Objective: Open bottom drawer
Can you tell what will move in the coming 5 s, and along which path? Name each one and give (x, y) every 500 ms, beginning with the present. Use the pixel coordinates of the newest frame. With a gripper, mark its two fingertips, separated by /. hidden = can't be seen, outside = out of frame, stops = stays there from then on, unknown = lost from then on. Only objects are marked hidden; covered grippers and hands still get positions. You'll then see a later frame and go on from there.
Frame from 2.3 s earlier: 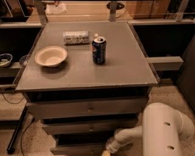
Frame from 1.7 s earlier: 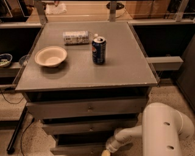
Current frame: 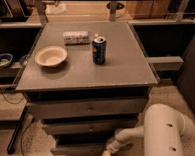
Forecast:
robot gripper: (103, 155)/(108, 144) (103, 155)/(108, 143) (103, 155)/(108, 140) (105, 155)/(109, 139) (107, 155)/(109, 142) (106, 155)/(109, 138) (105, 155)/(108, 136) (104, 155)/(107, 136) (103, 155)/(107, 136) (103, 155)/(106, 138) (103, 155)/(106, 139)

